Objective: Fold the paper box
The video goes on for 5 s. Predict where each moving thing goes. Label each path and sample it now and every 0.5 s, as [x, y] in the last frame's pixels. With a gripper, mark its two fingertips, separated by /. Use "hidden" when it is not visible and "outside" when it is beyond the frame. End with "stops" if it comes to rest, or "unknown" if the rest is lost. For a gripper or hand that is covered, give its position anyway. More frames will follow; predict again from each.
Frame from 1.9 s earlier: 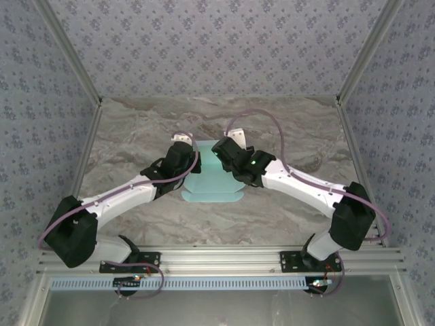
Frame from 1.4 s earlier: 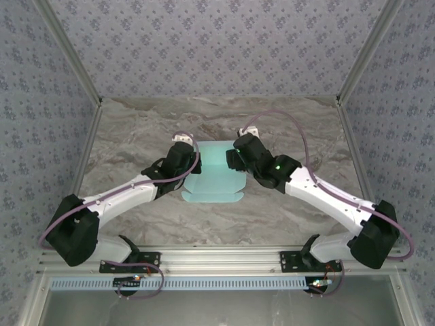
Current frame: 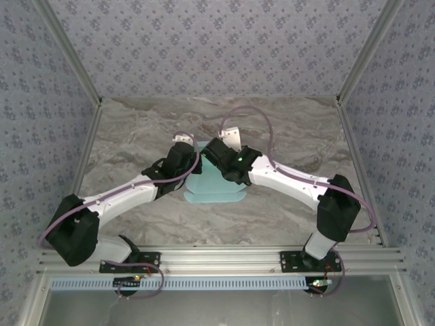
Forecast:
mint green paper box: [215, 172] [213, 172] [207, 170] [207, 177] [215, 176] [222, 175] [225, 175] [225, 175] [222, 176] [213, 177] [213, 177]
robot's left gripper: [196, 155]/[197, 155] [196, 154]/[197, 154] [189, 155]/[190, 155] [194, 165]/[195, 165] [205, 170]/[206, 171] [212, 162]/[216, 164] [215, 139]/[224, 143] [172, 137]/[183, 138] [165, 163]/[177, 162] [158, 167]/[171, 165] [157, 165]/[170, 162]
robot's right gripper: [237, 151]/[240, 150] [231, 155]/[242, 152] [226, 154]/[243, 150] [244, 148]/[260, 145] [258, 164]/[274, 162] [262, 172]/[278, 170] [261, 167]/[276, 167] [239, 165]/[251, 165] [234, 178]/[245, 179] [222, 186]/[233, 185] [220, 168]/[232, 163]

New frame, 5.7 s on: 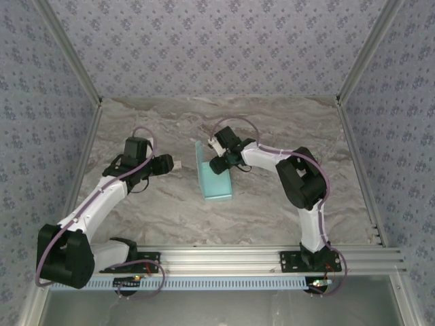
mint green paper box: [213, 177] [217, 165] [227, 161] stops
robot's left gripper: [155, 164]/[169, 161] [156, 163]/[170, 161] [159, 163]/[173, 161] [161, 164]/[175, 162] [163, 165]/[179, 161] [168, 164]/[185, 163] [169, 165]/[183, 164] [166, 168]/[179, 167] [185, 162]/[197, 164] [217, 172]/[228, 177] [219, 170]/[232, 176]
robot's right gripper: [216, 166]/[227, 158] [229, 159]/[241, 154] [247, 171]/[260, 169] [240, 172]/[252, 170] [237, 172]/[252, 169] [238, 172]/[254, 169] [238, 173]/[254, 170] [240, 173]/[257, 170] [247, 168]/[264, 165] [261, 165]/[279, 165] [262, 170]/[280, 169]

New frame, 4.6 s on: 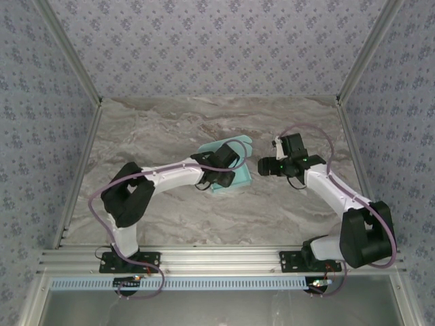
robot's left gripper: [217, 172]/[228, 177] [219, 169]/[233, 175] [219, 165]/[234, 172] [184, 150]/[201, 155] [189, 156]/[203, 160] [198, 158]/[204, 159] [201, 158]/[203, 158] stops
robot's right gripper: [262, 167]/[280, 167] [262, 170]/[280, 169] [261, 165]/[278, 164] [249, 156]/[263, 150] [246, 148]/[255, 143] [245, 147]/[250, 145] [245, 148]/[248, 146] [244, 154]/[250, 150] [249, 152]/[259, 146] [242, 144]/[252, 137] [241, 141]/[244, 139]

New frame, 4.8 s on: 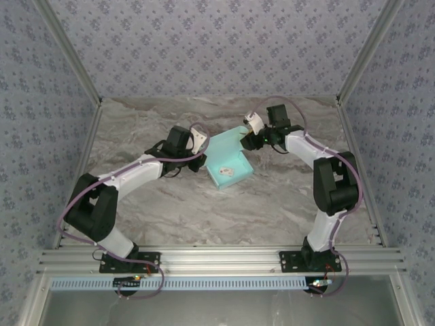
mint green paper box: [228, 157] [224, 157] [221, 156] [223, 154] [223, 155] [225, 158] [225, 162] [225, 165] [225, 169] [224, 174] [224, 175]
robot's left gripper: [204, 157]/[204, 158] [201, 155]/[202, 155] [199, 151]/[200, 151] [202, 147]/[202, 147] [203, 148]/[203, 148] [204, 152]/[204, 152] [205, 155]/[205, 155] [204, 158]/[204, 158] [203, 162]/[203, 162] [201, 169]/[202, 169] [197, 171]/[203, 172]
robot's right gripper: [241, 141]/[246, 136] [240, 142]/[241, 141] [239, 146]/[239, 146] [241, 144]/[241, 144] [241, 145]/[242, 145] [242, 148]/[243, 148] [244, 152]/[245, 152] [243, 156]/[244, 156] [242, 162]/[243, 162] [241, 170]/[242, 170] [243, 172]/[243, 172]

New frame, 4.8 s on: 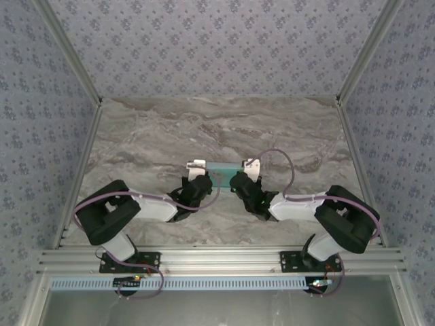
small white printed packet: hidden hidden hidden [226, 172] [226, 172] [226, 173] [225, 177] [224, 181] [224, 181] hidden hidden
robot's left gripper: [199, 170]/[202, 171] [194, 173]/[204, 174] [189, 175]/[203, 178] [184, 162]/[201, 166] [200, 145]/[217, 150] [201, 154]/[218, 160] [203, 157]/[218, 162] [202, 162]/[218, 167] [202, 161]/[218, 167] [200, 160]/[216, 165] [194, 176]/[211, 180]
robot's right gripper: [242, 172]/[243, 172] [244, 172]/[245, 172] [248, 172]/[249, 172] [249, 172]/[249, 172] [249, 172]/[249, 172] [249, 172]/[251, 172] [244, 174]/[255, 174] [243, 162]/[258, 159] [237, 157]/[252, 155] [242, 171]/[256, 168] [243, 173]/[257, 170]

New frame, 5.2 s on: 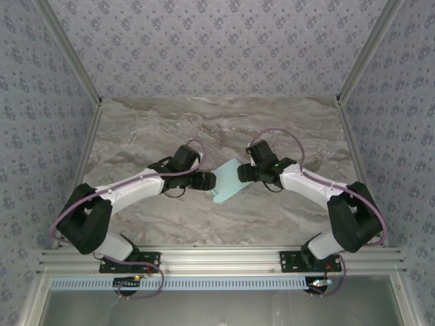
robot's left gripper: [196, 180]/[212, 182] [195, 183]/[212, 185] [196, 183]/[212, 185] [199, 182]/[214, 183] [201, 177]/[217, 180] [200, 165]/[217, 168] [207, 162]/[223, 164] [211, 167]/[225, 169] [209, 180]/[223, 182] [209, 173]/[221, 174] [211, 174]/[220, 173]
robot's right gripper: [242, 173]/[257, 171] [241, 176]/[254, 173] [238, 170]/[252, 168] [238, 172]/[249, 170] [241, 169]/[253, 165] [248, 168]/[262, 163] [244, 192]/[258, 189] [241, 187]/[253, 187] [246, 172]/[257, 175] [243, 185]/[253, 188] [240, 184]/[243, 185]

